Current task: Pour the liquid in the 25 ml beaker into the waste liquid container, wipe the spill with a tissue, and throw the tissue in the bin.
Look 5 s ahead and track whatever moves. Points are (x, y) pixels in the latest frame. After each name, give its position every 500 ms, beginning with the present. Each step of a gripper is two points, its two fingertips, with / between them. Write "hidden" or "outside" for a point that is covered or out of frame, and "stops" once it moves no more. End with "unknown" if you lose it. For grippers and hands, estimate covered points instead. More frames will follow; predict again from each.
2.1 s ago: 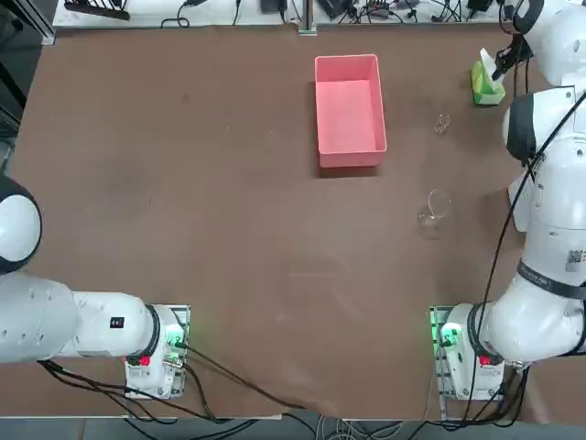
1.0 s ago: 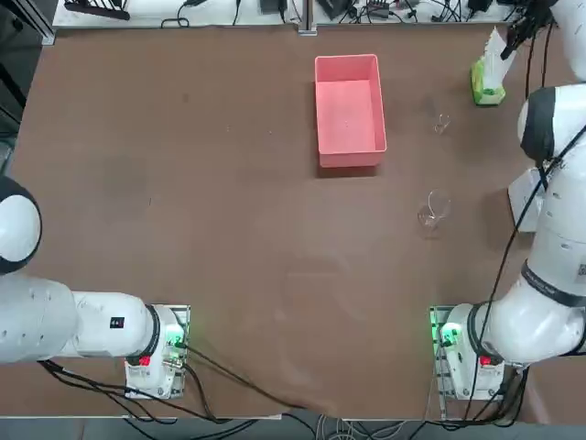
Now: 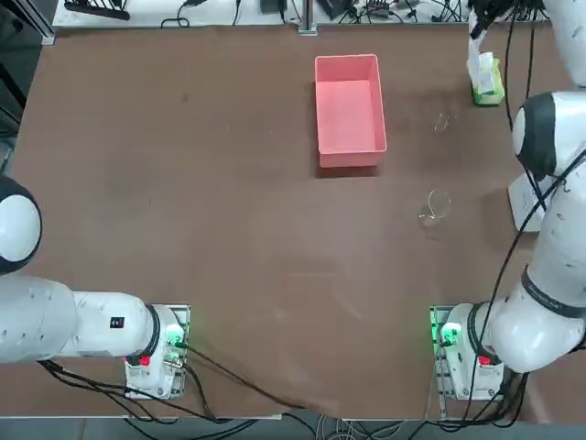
white tissue: (475, 50) (435, 56) (403, 66) (392, 79) (392, 88) (389, 94) (386, 98) stops
right gripper: (472, 36)/(474, 38) (431, 42)/(435, 44) (404, 53)/(407, 55) (396, 66)/(400, 67) (395, 74)/(398, 76) (390, 82)/(393, 83) (385, 86)/(387, 88) (384, 87)/(386, 90) (383, 89)/(385, 91) stops

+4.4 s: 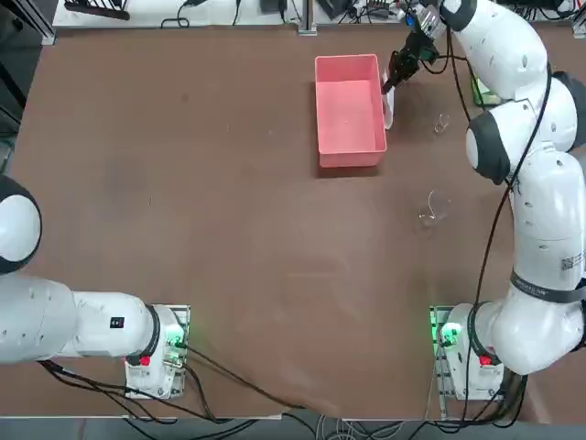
right gripper: (382, 90)/(385, 93) (380, 89)/(382, 92) (377, 89)/(380, 92) (376, 88)/(379, 91) (375, 87)/(378, 90) (375, 85)/(378, 88) (378, 84)/(381, 87) (382, 92)/(385, 94) (381, 98)/(383, 101) (379, 103)/(382, 104) (379, 106)/(382, 108)

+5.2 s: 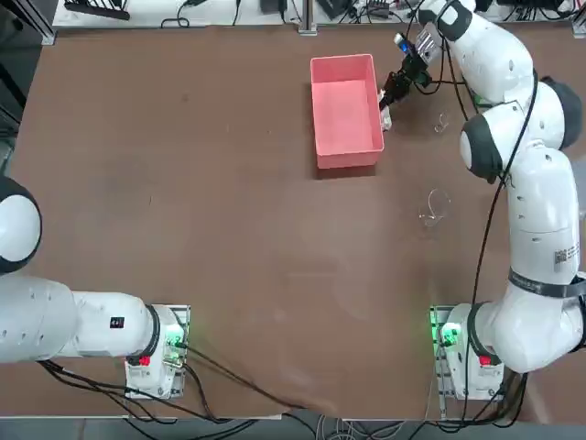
white tissue: (385, 113) (385, 113) (385, 114) (385, 114) (385, 114) (385, 114) (385, 114) (385, 114) (385, 113) (385, 110) (391, 99)
right gripper: (379, 107)/(382, 110) (379, 109)/(382, 112) (379, 111)/(382, 114) (379, 112)/(382, 114) (379, 113)/(382, 115) (379, 113)/(382, 115) (379, 113)/(382, 115) (379, 112)/(382, 114) (379, 107)/(382, 110) (382, 97)/(385, 100) (396, 79)/(399, 82)

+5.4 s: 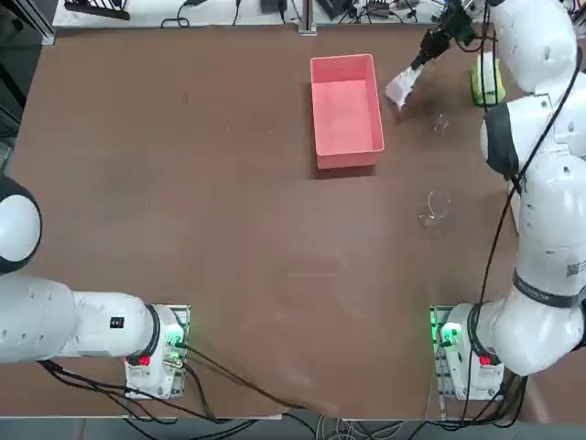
white tissue: (403, 86) (440, 86) (484, 95) (520, 114) (544, 122) (556, 138) (565, 154) (571, 168) (571, 176) (570, 182) hidden
right gripper: (412, 66)/(415, 69) (448, 64)/(451, 67) (495, 75)/(499, 78) (538, 89)/(541, 92) (559, 104)/(562, 106) (572, 123)/(576, 126) outside outside outside outside outside

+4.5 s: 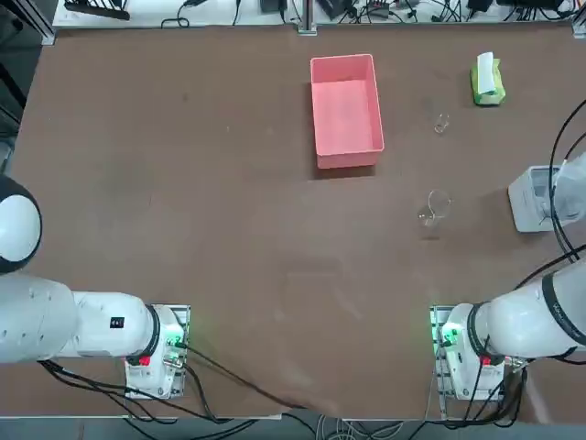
right gripper: outside outside outside (570, 112)/(584, 121) (548, 83)/(564, 82) (518, 62)/(537, 57) (486, 46)/(510, 39) (493, 23)/(523, 22) (501, 23)/(535, 23) stops

